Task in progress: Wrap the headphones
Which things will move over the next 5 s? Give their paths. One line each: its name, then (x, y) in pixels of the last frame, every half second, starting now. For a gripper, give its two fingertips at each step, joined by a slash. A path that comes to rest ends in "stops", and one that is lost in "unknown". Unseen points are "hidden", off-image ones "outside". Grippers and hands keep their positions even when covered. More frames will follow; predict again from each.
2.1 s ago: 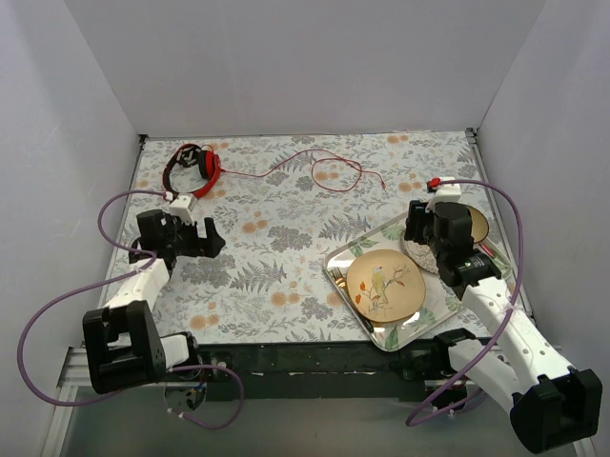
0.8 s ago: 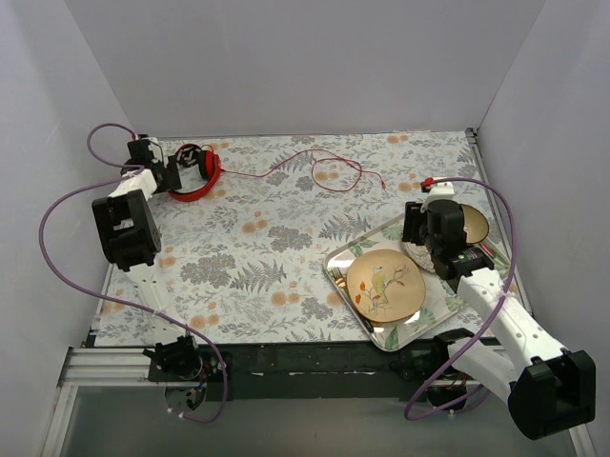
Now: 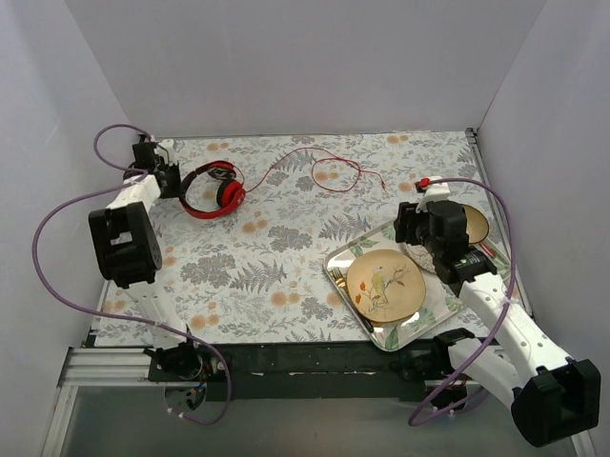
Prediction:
red corded headphones: (213, 189) (277, 186) (281, 205) (281, 210) (283, 215) (278, 216) (276, 199) (257, 159) (258, 150) (254, 142) (240, 145)
robot's left gripper: (184, 192)/(186, 192) (248, 166)/(250, 167) (255, 184)/(257, 185) (249, 192)/(258, 198) (244, 194)/(261, 205) (251, 202)/(253, 203) (244, 182)/(246, 183) (228, 146)/(231, 146) (235, 141)/(237, 141) (237, 137)/(239, 137) (203, 139)/(206, 139)
robot's right gripper: (393, 221)/(414, 218) (296, 191)/(321, 165) (292, 198)/(315, 175) (301, 197)/(310, 188) (303, 197)/(313, 188) (304, 193)/(314, 185) (300, 193)/(324, 165) (291, 213)/(312, 186) (282, 190)/(305, 171) (280, 198)/(286, 193) (326, 193)/(326, 193)

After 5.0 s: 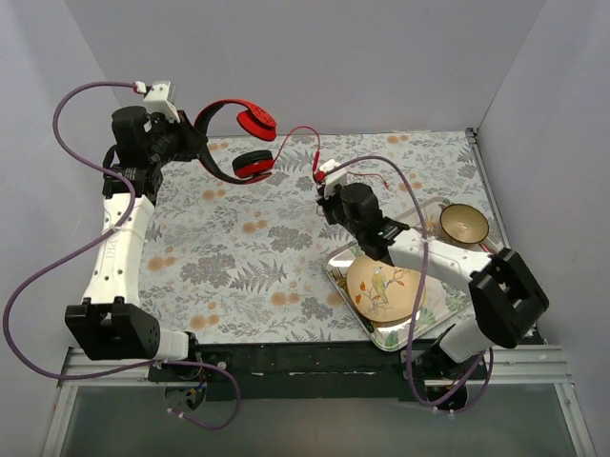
red corded headphones: (236, 141) (281, 194) (304, 222) (320, 205) (326, 164) (316, 119) (259, 70) (220, 72) (202, 89) (183, 74) (178, 73)
robot's left gripper: (205, 137)/(208, 137) (249, 178)/(252, 179) (282, 199)/(284, 201) (295, 188)/(297, 190) (301, 130)/(303, 132) (286, 94)/(289, 95) (223, 63)/(226, 63) (170, 73)/(173, 73) (165, 99)/(168, 99) (145, 82)/(148, 81) (147, 78)/(149, 77)
robot's right gripper: (321, 197)/(321, 197) (341, 132)/(341, 132) (320, 133)/(320, 133) (325, 148)/(325, 148) (302, 185)/(313, 177) (299, 197)/(307, 192) (299, 229)/(299, 229) (284, 262)/(284, 262) (275, 245)/(275, 245) (288, 260)/(288, 260) (290, 262)/(290, 262)

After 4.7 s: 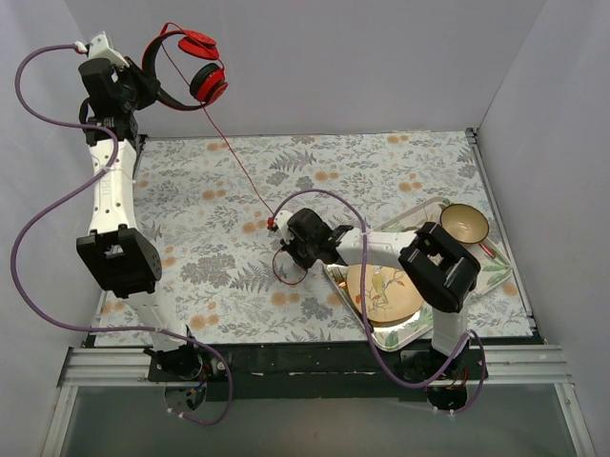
red corded headphones: (186, 70) (172, 74) (234, 159) (261, 183) (274, 223) (287, 243) (296, 244) (276, 170) (244, 101) (211, 91) (214, 123)
robot's left gripper: (154, 82)/(157, 81) (138, 86)/(140, 84) (193, 146)/(195, 146) (233, 151)/(235, 153) (256, 189)/(258, 191) (275, 209)/(276, 211) (287, 211)/(288, 213) (284, 164)/(286, 166) (221, 99)/(223, 98) (164, 91)/(167, 90) (163, 110)/(166, 109)
robot's right gripper: (295, 261)/(295, 261) (280, 267)/(280, 267) (278, 221)/(278, 221) (335, 130)/(335, 130) (364, 104)/(364, 104) (385, 88)/(385, 88) (420, 137)/(420, 137) (390, 159)/(390, 159) (321, 197)/(321, 197) (299, 226)/(299, 226) (251, 245)/(251, 245)

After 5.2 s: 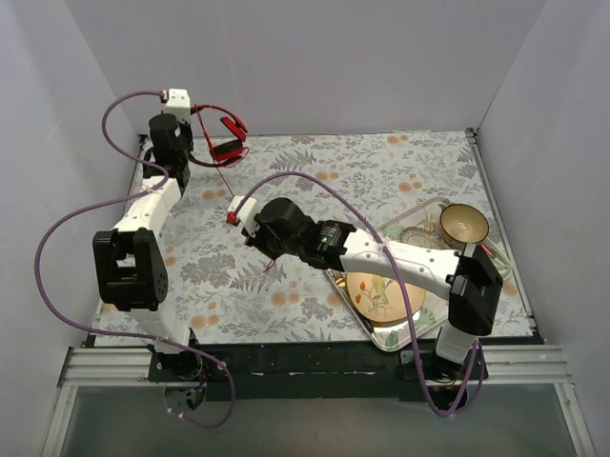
red corded headphones: (218, 136) (256, 185) (290, 214) (299, 213) (309, 179) (309, 145) (275, 114) (234, 107) (226, 135) (255, 201) (273, 218)
robot's left gripper: (174, 129)/(177, 129) (240, 163)/(243, 164) (266, 185)/(268, 188) (280, 184)/(282, 186) (285, 149)/(287, 150) (277, 120)/(280, 121) (258, 107)/(261, 108) (192, 101)/(195, 100) (181, 119)/(184, 119) (225, 175)/(227, 177) (252, 189)/(254, 191)
robot's right gripper: (254, 241)/(254, 241) (300, 142)/(300, 142) (332, 139)/(332, 139) (329, 160)/(329, 160) (302, 165)/(306, 163) (301, 199)/(306, 196) (300, 218)/(300, 218) (268, 254)/(268, 254) (252, 255)/(252, 255) (272, 181)/(272, 181) (313, 173)/(313, 173)

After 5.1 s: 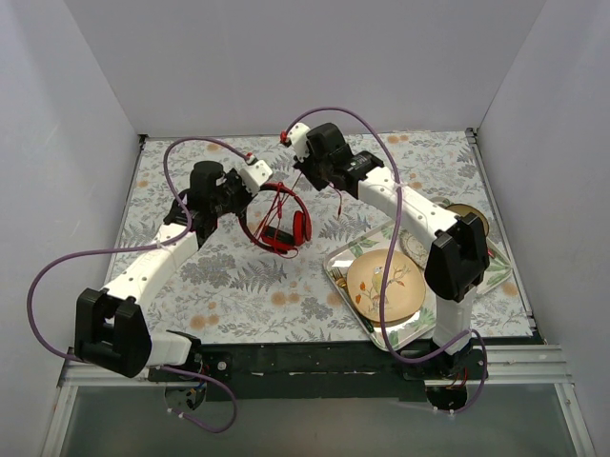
red corded headphones: (275, 219) (290, 220) (297, 197) (287, 182) (277, 195) (272, 210) (266, 212) (260, 214) (262, 209) stops
robot's left gripper: (254, 191)/(256, 193) (270, 195)/(271, 197) (274, 180)/(276, 181) (256, 171)/(258, 171) (245, 196)/(247, 195) (242, 217)/(244, 216) (236, 218)/(238, 217) (226, 226)/(229, 225) (229, 219)/(233, 217) (222, 217)/(235, 212) (213, 181)/(246, 190)
robot's right gripper: (312, 175)/(312, 175) (307, 180)/(307, 180) (300, 189)/(300, 189) (292, 194)/(292, 194) (287, 218)/(287, 218) (283, 232)/(283, 232) (278, 240)/(279, 241) (278, 252)/(279, 252) (277, 254)/(277, 254) (286, 236)/(286, 236) (359, 195)/(391, 196)

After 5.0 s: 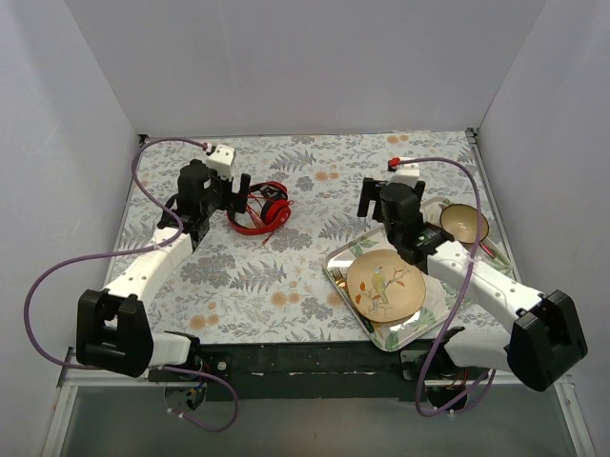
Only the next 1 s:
robot's left gripper: (214, 183)/(246, 192) (210, 232)/(240, 243) (204, 237)/(234, 246)
robot's right gripper: (365, 196)/(398, 198) (391, 211)/(425, 213) (392, 216)/(426, 218)

